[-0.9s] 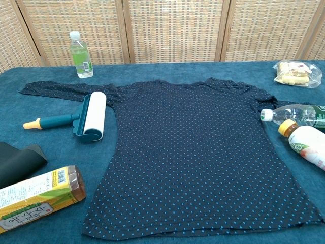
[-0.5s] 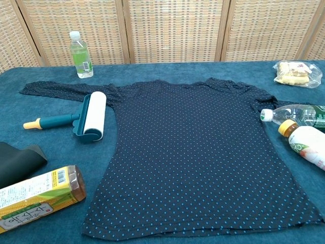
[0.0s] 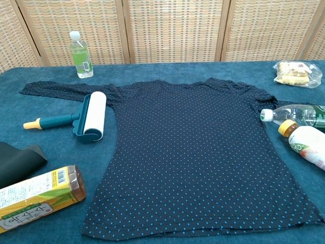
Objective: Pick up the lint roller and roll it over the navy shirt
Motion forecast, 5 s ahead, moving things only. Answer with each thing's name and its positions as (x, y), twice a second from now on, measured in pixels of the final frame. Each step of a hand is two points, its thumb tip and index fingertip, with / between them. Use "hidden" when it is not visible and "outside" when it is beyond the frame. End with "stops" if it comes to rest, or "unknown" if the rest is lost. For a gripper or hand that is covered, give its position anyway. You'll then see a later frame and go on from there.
teal lint roller with white roll: (78, 118) (78, 118) (78, 118) (78, 118) (78, 118) (78, 118) (78, 118) (79, 119) (77, 111) (91, 105) (100, 105)
five-fingered robot hand: outside outside outside (18, 98)/(24, 86) (43, 115)/(47, 103) (52, 123)/(56, 111) (56, 130)/(59, 116) (57, 129)/(59, 117) (54, 119)/(57, 107) (64, 107)/(71, 96) (76, 103)/(81, 94)

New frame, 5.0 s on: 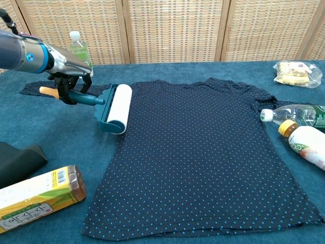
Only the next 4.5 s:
teal lint roller with white roll: (100, 105) (120, 115) (155, 117) (159, 120) (118, 120) (127, 120) (173, 126) (165, 128) (111, 118) (89, 102)
five-fingered robot hand: (76, 103)/(81, 94) (95, 112)/(102, 102) (131, 115)/(136, 104) (134, 118)/(140, 107) (93, 119)/(99, 108) (102, 119)/(108, 108) (147, 125)/(152, 113) (139, 126)/(145, 114) (86, 115)/(92, 104) (64, 105)/(70, 93)

